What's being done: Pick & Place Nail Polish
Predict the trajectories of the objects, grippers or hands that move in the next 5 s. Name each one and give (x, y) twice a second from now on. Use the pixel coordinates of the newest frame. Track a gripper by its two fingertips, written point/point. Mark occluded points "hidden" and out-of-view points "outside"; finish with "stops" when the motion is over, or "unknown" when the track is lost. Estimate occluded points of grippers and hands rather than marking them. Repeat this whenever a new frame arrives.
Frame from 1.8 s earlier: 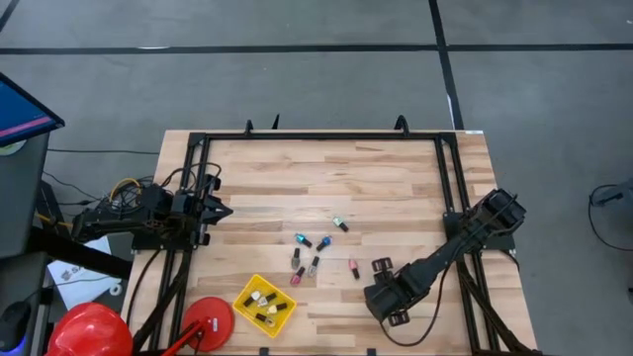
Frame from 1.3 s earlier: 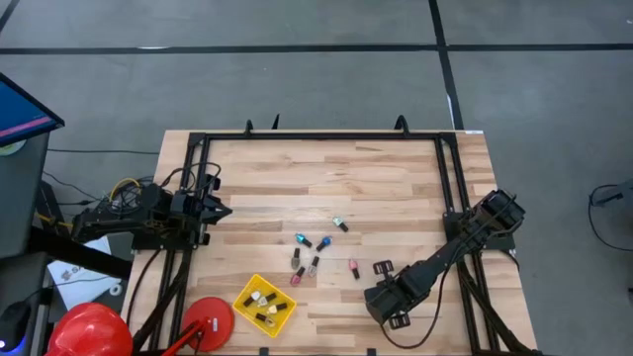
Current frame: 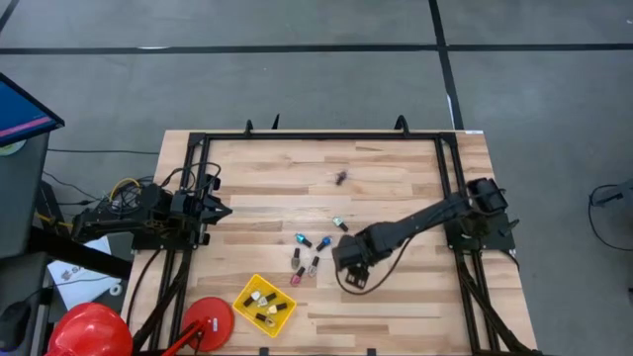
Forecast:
pink nail polish bottle: hidden hidden hidden hidden hidden hidden (290, 270) (277, 291) (274, 308) stops
robot's left gripper: (231, 209)/(231, 209) (231, 209)/(231, 209) (231, 209)/(231, 209) (231, 209)/(231, 209) (231, 209)/(231, 209) (231, 209)/(231, 209) (247, 217)/(247, 217) stops
robot's right gripper: (357, 269)/(364, 253) (351, 276)/(359, 260) (352, 277)/(361, 263) (357, 275)/(360, 269) (353, 271)/(354, 268) (334, 259)/(335, 256) (298, 268)/(299, 265) (275, 296)/(275, 292) (273, 313)/(272, 310) stops

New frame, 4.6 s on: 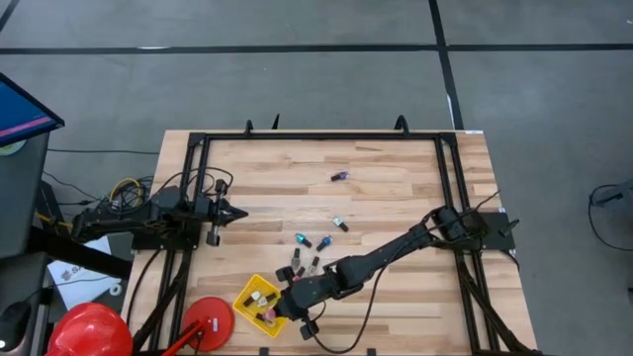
robot's right gripper: (274, 316)/(273, 312) (274, 316)/(273, 313) (278, 309)/(276, 305) (281, 309)/(279, 304) (280, 309)/(277, 303) (315, 241)/(313, 233) (334, 194)/(331, 178) (339, 170)/(337, 156) (342, 177)/(339, 164) (344, 183)/(341, 171) (344, 180)/(343, 172)

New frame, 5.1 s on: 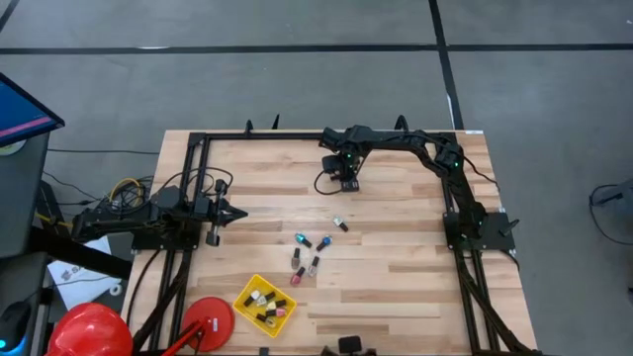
purple nail polish bottle: hidden hidden (310, 192) (271, 273) (264, 302) (266, 312) (271, 312) (275, 311) (278, 309) stops
robot's right gripper: (344, 179)/(343, 173) (342, 172)/(341, 168) (317, 195)/(316, 190) (276, 270)/(273, 264) (264, 304)/(261, 298) (272, 312)/(269, 306) (279, 310)/(276, 303) (284, 312)/(280, 305) (286, 313)/(281, 304) (327, 261)/(322, 249) (358, 219)/(362, 205)

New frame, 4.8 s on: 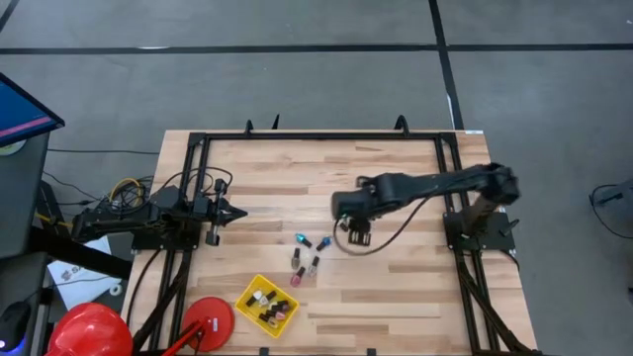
robot's right gripper: (352, 221)/(354, 210) (342, 219)/(350, 204) (336, 224)/(344, 209) (340, 224)/(348, 210) (350, 212)/(359, 198) (355, 209)/(367, 197) (352, 214)/(364, 204) (346, 221)/(358, 212) (342, 225)/(352, 213) (347, 231)/(348, 215) (349, 231)/(350, 215)

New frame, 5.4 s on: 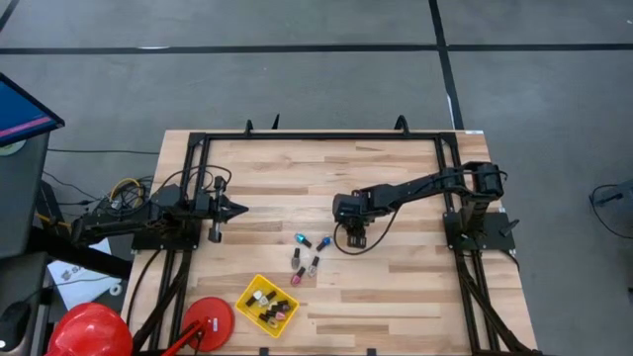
pale green nail polish bottle: hidden hidden hidden hidden (266, 282) (252, 300) (254, 300) (266, 295) stops
robot's right gripper: (351, 229)/(352, 219) (352, 228)/(352, 221) (338, 229)/(339, 223) (303, 239)/(302, 232) (267, 286)/(265, 278) (253, 301)/(250, 294) (258, 302)/(253, 293) (267, 286)/(262, 273) (327, 234)/(327, 223) (337, 246)/(332, 232) (328, 251)/(321, 236)

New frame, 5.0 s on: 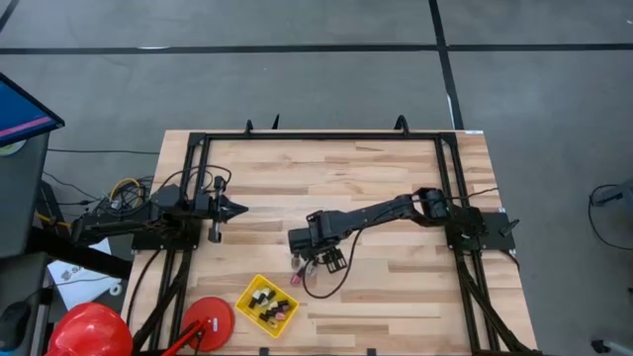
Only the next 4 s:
dark blue nail polish bottle: hidden hidden hidden hidden (277, 274) (271, 284) (265, 295) (267, 299) (270, 299)
robot's right gripper: (328, 251)/(321, 236) (331, 250)/(325, 236) (328, 246)/(326, 241) (323, 235)/(321, 229) (284, 267)/(281, 259) (274, 293)/(270, 285) (271, 300)/(267, 292) (272, 302)/(268, 294) (276, 302)/(273, 293)

